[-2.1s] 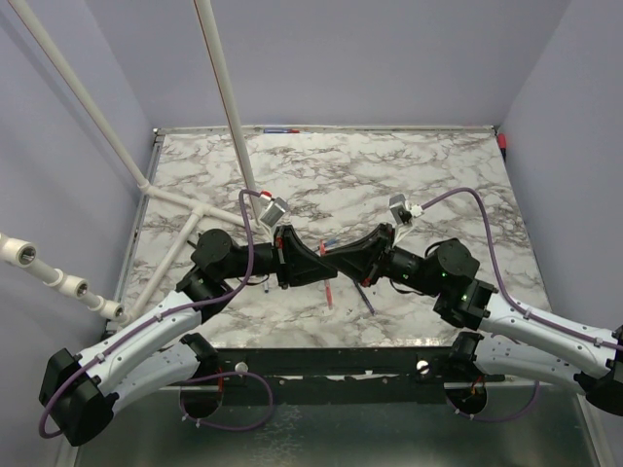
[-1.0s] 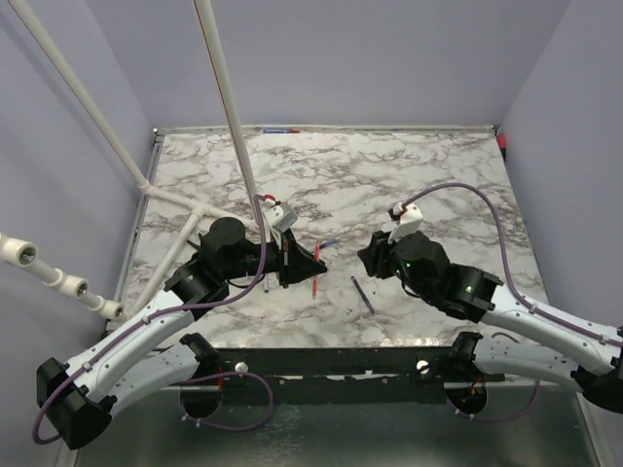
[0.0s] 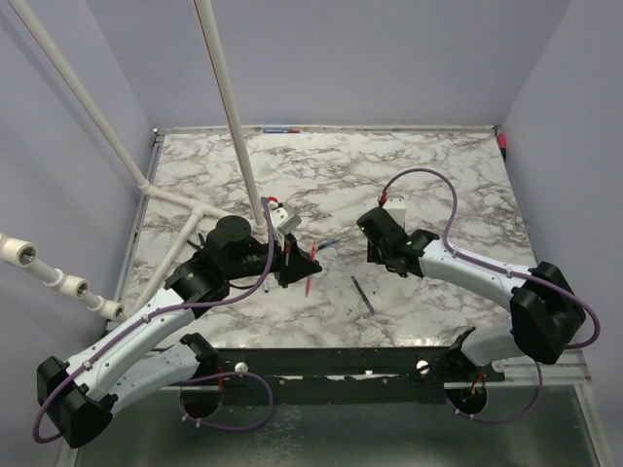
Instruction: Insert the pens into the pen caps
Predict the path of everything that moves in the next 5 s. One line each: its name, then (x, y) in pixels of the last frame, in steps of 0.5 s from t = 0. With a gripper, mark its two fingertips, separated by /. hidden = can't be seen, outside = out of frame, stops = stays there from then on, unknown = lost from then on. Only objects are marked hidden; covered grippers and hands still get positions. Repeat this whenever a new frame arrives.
robot's right gripper: (374, 250)/(388, 251) (378, 245)/(389, 248) (380, 246)/(389, 249) (379, 247)/(386, 249) (380, 251)/(385, 252) (381, 252)/(381, 252) (381, 245)/(381, 245) (365, 222)/(365, 222) (342, 201)/(342, 201) (319, 217)/(319, 217) (311, 235)/(311, 235)

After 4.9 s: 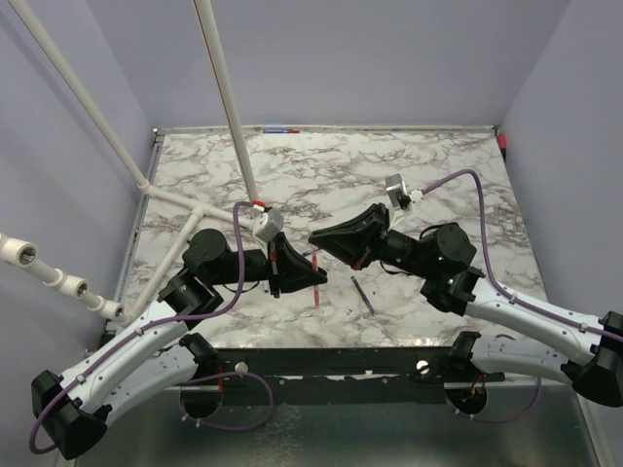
red pen: (315, 278) (315, 278) (315, 280) (315, 282) (313, 284) (313, 286) (313, 287) (315, 287) (317, 288) stops
robot's right gripper: (311, 234)/(311, 234) (310, 238)/(310, 238) (309, 239)/(309, 239) (309, 239)/(309, 239) (308, 241)/(308, 241) (308, 243)/(308, 243) (310, 250)/(310, 250) (314, 254)/(314, 254) (322, 259)/(322, 259) (328, 262)/(328, 262) (325, 264)/(325, 264)

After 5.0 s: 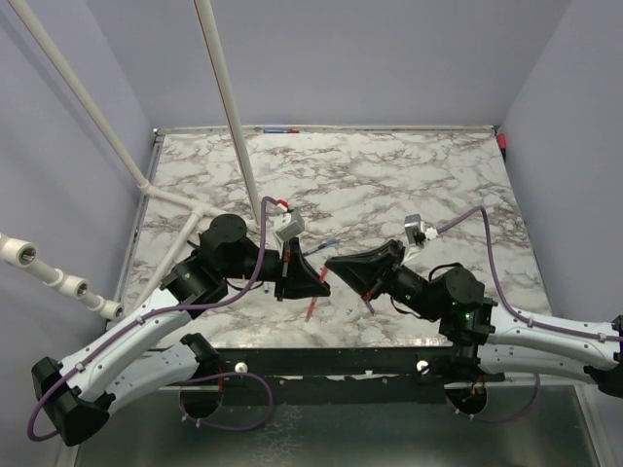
red pen: (318, 292) (317, 290) (316, 281) (317, 275) (310, 267) (298, 264) (289, 269) (282, 278) (276, 278) stops
robot's left gripper: (331, 287)/(331, 287) (329, 287)/(329, 287) (330, 278)/(330, 278) (329, 272)/(329, 272) (323, 262)/(323, 263) (304, 258)/(304, 258) (294, 270)/(294, 270) (285, 273)/(286, 273) (273, 270)/(280, 270) (274, 260)/(285, 260) (284, 246)/(297, 247)
robot's right gripper: (325, 264)/(325, 264) (324, 263)/(324, 263) (322, 252)/(322, 252) (321, 252)/(325, 249) (338, 234)/(348, 229) (341, 236)/(356, 231) (350, 249)/(364, 245) (355, 262)/(369, 258) (359, 263)/(373, 259) (360, 262)/(376, 258) (362, 280)/(379, 276)

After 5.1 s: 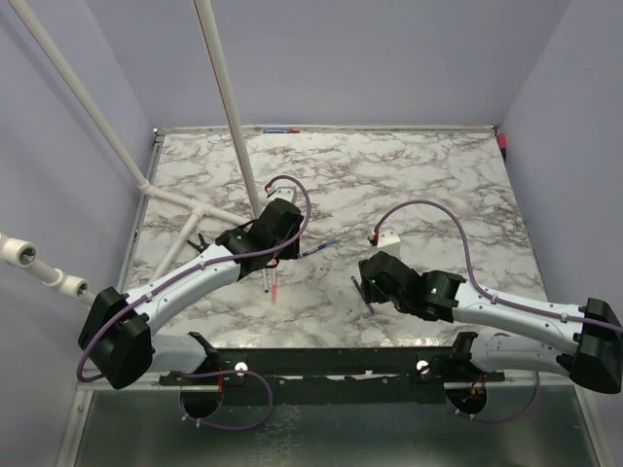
dark purple pen: (363, 295) hidden hidden hidden (353, 282) (349, 276) (325, 293) (319, 308) (320, 302) (317, 302) (312, 302)
robot's left gripper: (285, 245)/(297, 246) (287, 240)/(299, 243) (282, 247)/(294, 251) (282, 245)/(294, 249) (281, 244)/(293, 248) (289, 237)/(301, 241) (294, 226)/(307, 231) (297, 248)/(309, 253) (303, 282)/(313, 287) (306, 298)/(315, 304) (310, 306)/(317, 311)
robot's right gripper: (362, 285)/(379, 280) (363, 303)/(377, 299) (362, 305)/(371, 303) (364, 304)/(364, 304) (358, 294)/(358, 294) (353, 285)/(353, 285) (336, 300)/(336, 300) (331, 308)/(331, 308) (333, 299)/(333, 299) (331, 297)/(331, 297) (323, 294)/(323, 294)

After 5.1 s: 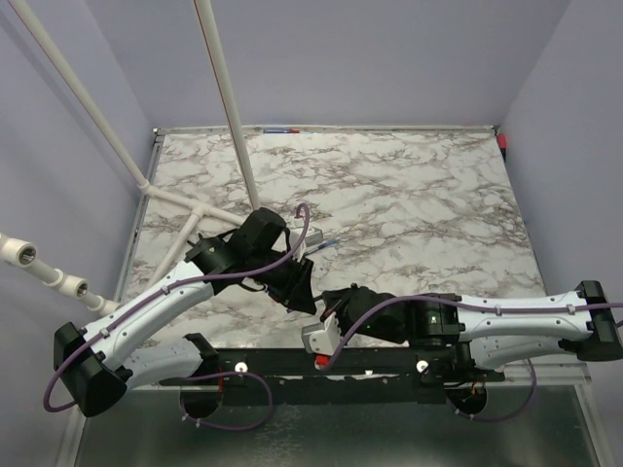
dark purple pen: (311, 302) (311, 306) (309, 294) (308, 276) (309, 258) (309, 253) (312, 253) (315, 256) (315, 259) (315, 265) (313, 266)
robot's left gripper: (311, 307)/(316, 311) (316, 314)/(316, 314) (312, 304)/(312, 305) (313, 282)/(313, 282) (315, 266)/(315, 266) (317, 260)/(317, 260) (321, 260)/(321, 260) (324, 263)/(324, 263) (327, 265)/(330, 271) (327, 270)/(331, 277) (330, 274)/(330, 274)
robot's right gripper: (323, 294)/(323, 294) (323, 296)/(323, 296) (330, 292)/(330, 275) (336, 278)/(353, 251) (333, 252)/(353, 237) (323, 250)/(335, 237) (317, 246)/(326, 234) (315, 241)/(317, 238) (315, 240)/(315, 240) (312, 250)/(312, 250) (313, 253)/(314, 252)

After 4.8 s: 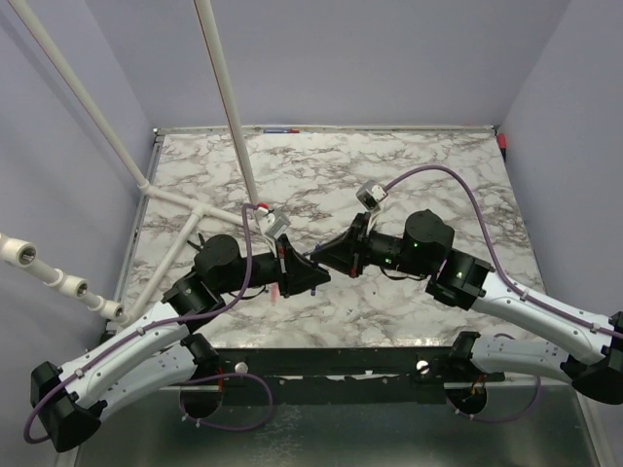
dark purple pen: (315, 270) (311, 260) (292, 246) stops
robot's left gripper: (330, 274)/(331, 276) (324, 264)/(324, 264) (303, 248)/(304, 248) (301, 251)/(301, 251) stops
robot's right gripper: (313, 252)/(313, 252) (324, 249)/(334, 240) (354, 243)/(369, 239) (371, 242)/(388, 239) (383, 247)/(399, 246) (386, 252)/(402, 251) (388, 250)/(395, 250) (384, 251)/(394, 251) (385, 253)/(394, 253) (389, 257)/(389, 257) (385, 243)/(385, 243)

